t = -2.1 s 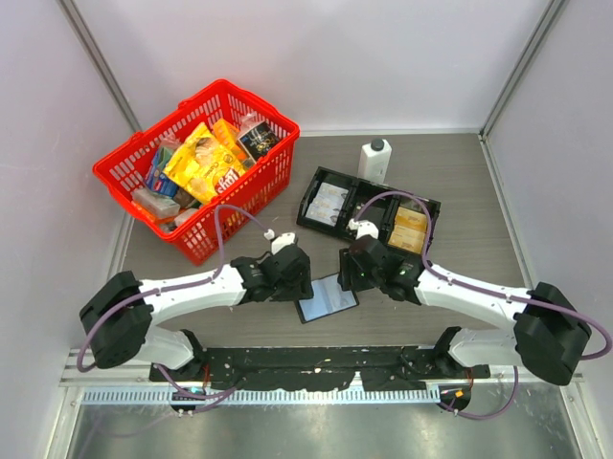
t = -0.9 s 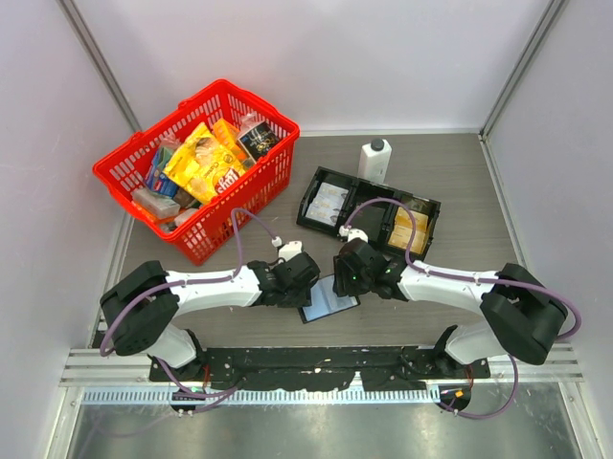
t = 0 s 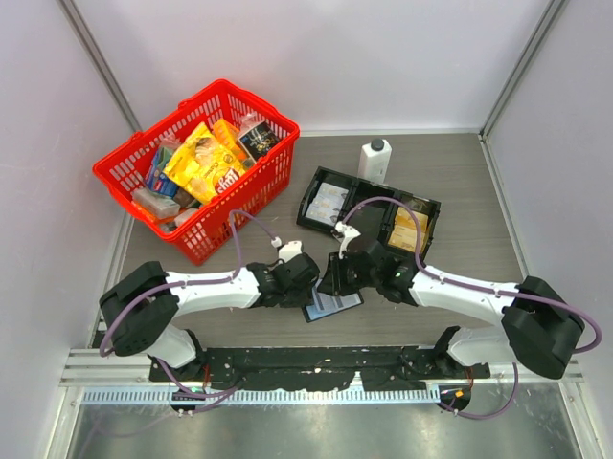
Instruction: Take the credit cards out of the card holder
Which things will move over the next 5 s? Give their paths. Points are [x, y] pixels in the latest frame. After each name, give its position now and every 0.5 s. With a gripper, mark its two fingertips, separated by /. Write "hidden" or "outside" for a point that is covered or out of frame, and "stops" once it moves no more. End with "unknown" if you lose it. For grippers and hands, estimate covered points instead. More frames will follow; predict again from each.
silver credit card: [323, 297] [320, 299] [321, 298] [322, 298] [325, 297] [330, 295] [330, 296] [331, 296] [333, 296] [334, 295] [345, 290]
robot's left gripper: [299, 300]/[311, 299] [288, 301]/[301, 299] [305, 292]/[312, 291] [307, 297]/[312, 296] [309, 297]/[313, 296] [310, 297]/[314, 296] [319, 291]/[324, 290] stops
robot's right gripper: [319, 289]/[322, 288] [317, 290]/[325, 288] [326, 286]/[333, 286] [326, 290]/[331, 290] [328, 289]/[330, 289] [337, 287]/[337, 287] [337, 288]/[337, 288] [338, 290]/[338, 290] [340, 289]/[340, 290] [337, 290]/[339, 290] [346, 285]/[346, 285]

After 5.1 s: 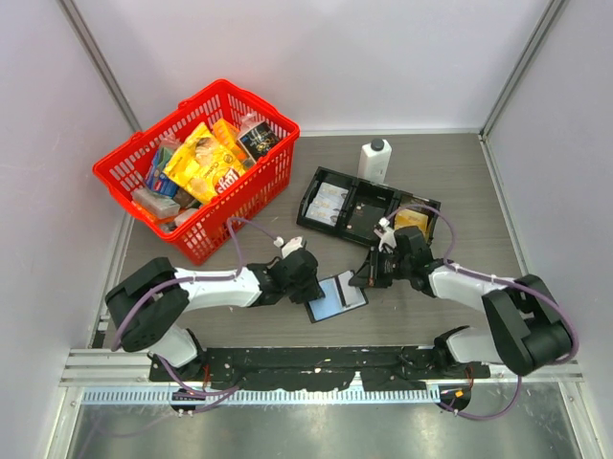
silver credit card: [348, 289] [354, 256] [341, 221] [330, 199] [330, 199] [330, 199] hidden [330, 196] stops
robot's left gripper: [319, 295]/[323, 294] [286, 285]/[307, 280] [217, 271]/[247, 258] [193, 270]/[226, 259] [186, 269]/[219, 256] [186, 269]/[219, 257] [204, 271]/[236, 261] [253, 282]/[283, 277] [274, 291]/[305, 289] [282, 300]/[308, 300] [294, 303]/[306, 302]
robot's right gripper: [351, 283]/[351, 283] [362, 252]/[362, 252] [337, 217]/[337, 217] [317, 203]/[317, 203] [320, 209]/[320, 209] [319, 220]/[322, 209] [320, 209]/[341, 192] [335, 253]/[353, 247] [338, 279]/[350, 277] [337, 288]/[348, 286] [336, 291]/[347, 289]

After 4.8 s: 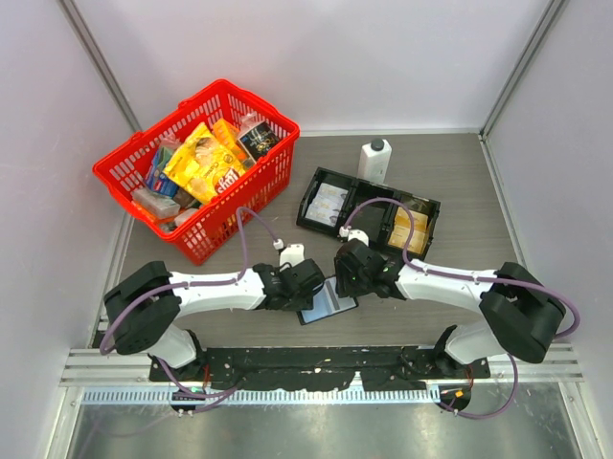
silver credit card: [338, 294] [337, 293] [333, 292] [323, 296] [319, 300] [320, 301] [324, 299] stops
robot's left gripper: [291, 302]/[308, 302] [295, 303]/[306, 302] [297, 302]/[308, 302] [294, 303]/[306, 302] [290, 291]/[303, 289] [306, 295]/[313, 295] [308, 299]/[314, 299] [310, 299]/[315, 297] [310, 299]/[316, 298] [310, 300]/[315, 299] [312, 293]/[318, 292]
robot's right gripper: [337, 291]/[348, 289] [335, 291]/[342, 290] [321, 291]/[327, 289] [324, 290]/[334, 288] [334, 276]/[346, 274] [325, 286]/[333, 286] [332, 298]/[338, 299] [333, 300]/[334, 300] [337, 294]/[340, 295] [335, 298]/[337, 299] [334, 298]/[334, 298]

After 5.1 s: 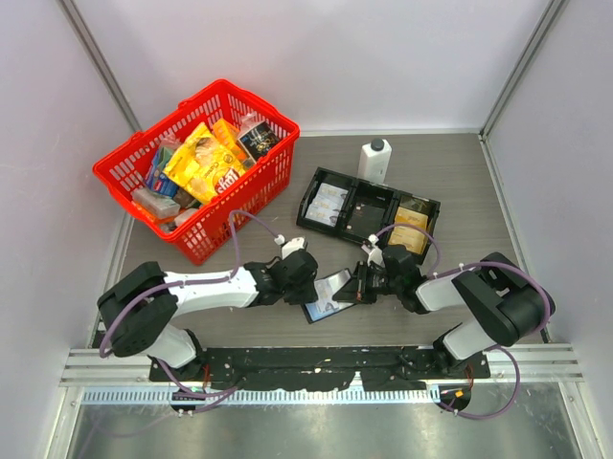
silver credit card: [326, 296] [330, 294] [335, 292] [340, 289] [346, 263] [350, 211] [334, 204] [325, 209] stops
robot's left gripper: [310, 297]/[316, 296] [311, 297]/[317, 297] [312, 297]/[317, 296] [313, 297]/[318, 296] [300, 297]/[311, 296] [229, 250]/[261, 244] [192, 256]/[227, 252] [188, 255]/[225, 251] [181, 255]/[217, 249] [160, 259]/[194, 250] [144, 265]/[177, 252]
robot's right gripper: [334, 298]/[334, 298] [338, 295]/[338, 295] [342, 294]/[344, 295] [340, 294]/[340, 294] [357, 272]/[357, 272] [353, 211]/[353, 211] [330, 194]/[330, 194] [324, 217]/[326, 214] [352, 173]/[370, 164] [459, 179]/[495, 189] [493, 226]/[526, 242]

